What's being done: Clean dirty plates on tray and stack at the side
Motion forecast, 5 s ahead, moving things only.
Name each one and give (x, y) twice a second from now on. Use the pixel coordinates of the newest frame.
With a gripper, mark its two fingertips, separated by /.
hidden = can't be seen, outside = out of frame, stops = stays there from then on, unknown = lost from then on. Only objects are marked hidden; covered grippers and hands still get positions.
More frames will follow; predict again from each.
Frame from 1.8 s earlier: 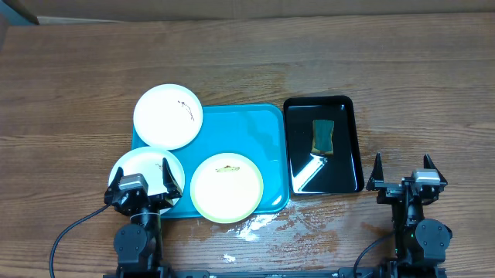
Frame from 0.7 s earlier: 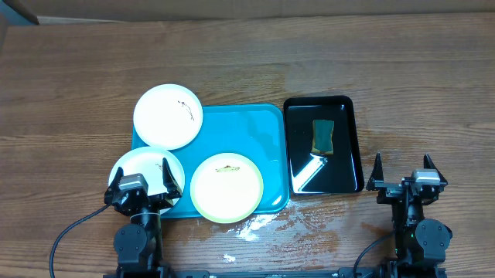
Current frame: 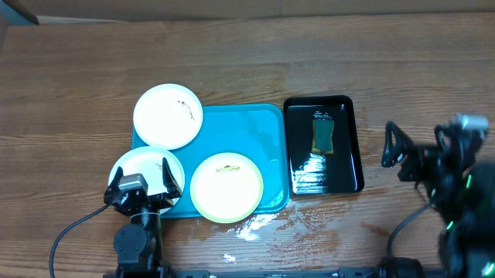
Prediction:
robot's left gripper: (122, 168)/(163, 159) (122, 168)/(163, 159) (122, 168)/(163, 159) (122, 168)/(163, 159) (122, 168)/(163, 159) (122, 168)/(163, 159) (121, 166)/(162, 157) (138, 154)/(182, 157) (210, 134)/(223, 132) (208, 188)/(224, 183) (235, 215)/(247, 214)
robot's right gripper: (388, 126)/(434, 129) (333, 113)/(352, 122) (315, 135)/(343, 140) (316, 146)/(337, 149) (317, 150)/(328, 151) (305, 128)/(334, 128) stops

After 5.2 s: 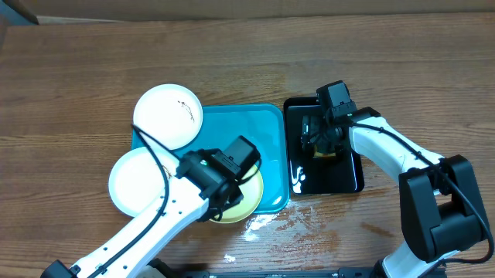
yellow plate: (227, 188) (227, 188) (227, 188) (235, 190) (244, 192) (249, 188) (237, 165) (232, 157) (231, 158) (233, 157) (235, 157)
robot's left gripper: (208, 208)/(223, 200) (205, 226)/(214, 218) (209, 229)/(218, 219) (210, 229)/(218, 220) (213, 227)/(217, 223) (216, 202)/(216, 202) (194, 160)/(199, 158) (190, 171)/(209, 168) (195, 169)/(208, 167) (201, 170)/(208, 169) (200, 167)/(206, 166)
robot's right gripper: (306, 132)/(335, 132) (306, 132)/(336, 132) (306, 132)/(336, 132) (306, 132)/(336, 132) (306, 132)/(336, 132) (306, 132)/(336, 133) (306, 133)/(336, 133) (306, 133)/(336, 133) (306, 135)/(338, 135) (319, 136)/(325, 136) (315, 141)/(327, 142)

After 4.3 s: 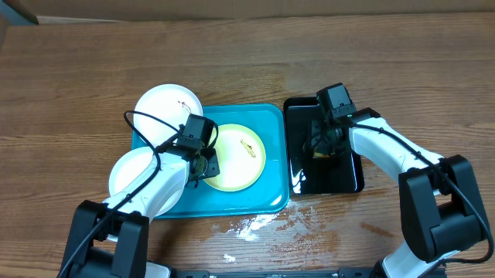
yellow plate: (232, 158) (234, 157) (237, 157) (239, 156) (240, 153) (242, 153) stops
green and yellow sponge: (323, 141) (325, 138) (326, 136) (327, 134) (286, 121) (251, 114) hidden (245, 113) (244, 119) hidden hidden
robot's left gripper: (197, 169)/(209, 166) (197, 169)/(209, 166) (207, 162)/(207, 162) (204, 160)/(204, 160) (207, 156)/(207, 156) stops
robot's right gripper: (316, 137)/(329, 137) (309, 136)/(334, 137) (321, 122)/(321, 122) (329, 135)/(330, 135) (286, 119)/(286, 119) (248, 121)/(249, 121) (249, 121)/(249, 121) (252, 121)/(252, 121) (247, 127)/(248, 126) (254, 131)/(254, 131) (257, 141)/(258, 141)

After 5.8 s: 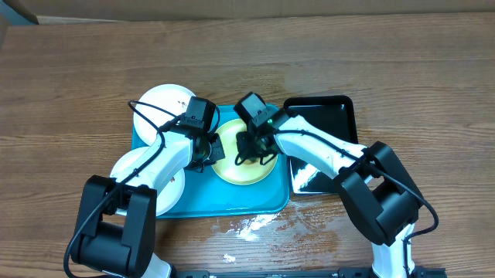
green and yellow sponge: (251, 148) (259, 138) (263, 137) (261, 138) (258, 140) (250, 147) (258, 140) (255, 148) (254, 151) hidden hidden
robot's right gripper: (249, 151)/(249, 150) (265, 141)/(265, 140) (261, 148)/(261, 148) (259, 142)/(259, 142) (258, 143)/(258, 143) (252, 151)/(252, 151) (261, 140)/(262, 140) (250, 151)/(251, 151) (259, 147)/(259, 147) (258, 135)/(258, 135) (269, 105)/(270, 105)

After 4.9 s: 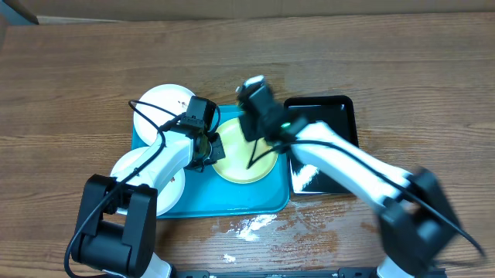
yellow plate: (244, 150) (238, 142) (240, 116) (256, 99) (276, 100) (296, 101) (306, 95) (210, 69) (92, 96) (70, 133) (73, 134)
green and yellow sponge: hidden (336, 120) (338, 142) (335, 156) stops
robot's left gripper: (210, 156)/(210, 156) (203, 148)/(203, 148) (201, 124)/(201, 123) (237, 93)/(237, 93) (264, 78)/(264, 78) (294, 95)/(294, 95) (289, 93)/(289, 93) (170, 70)/(170, 70) (46, 131)/(46, 131) (50, 169)/(57, 153) (100, 152)/(107, 137)
robot's right gripper: (255, 116)/(255, 116) (342, 117)/(342, 117) (339, 139)/(340, 140) (330, 161)/(344, 165) (333, 134)/(367, 145) (369, 126)/(399, 146) stops

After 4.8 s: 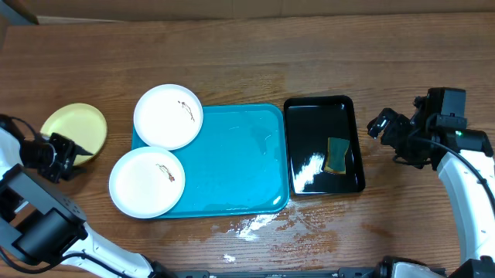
white plate: (147, 182) (147, 182) (147, 182) (147, 182) (160, 181) (169, 180) (170, 179) (171, 179) (193, 171) (216, 164) (228, 160)
robot's left gripper: (87, 168)/(93, 154) (109, 142)/(125, 131) (93, 195)/(108, 183) (107, 198)/(119, 188) (122, 197)/(128, 192) (164, 184)/(169, 181) (134, 181)/(150, 174) (131, 197)/(146, 189) (157, 187)/(168, 182) (189, 169)/(201, 167) (194, 164)/(210, 163)
robot's right gripper: (369, 127)/(399, 147) (368, 130)/(399, 151) (369, 128)/(399, 148) (369, 129)/(399, 149) (369, 129)/(399, 149) (369, 129)/(399, 149) (368, 129)/(399, 150) (368, 129)/(399, 149) (368, 129)/(399, 149) (349, 132)/(382, 144) (319, 157)/(351, 161)

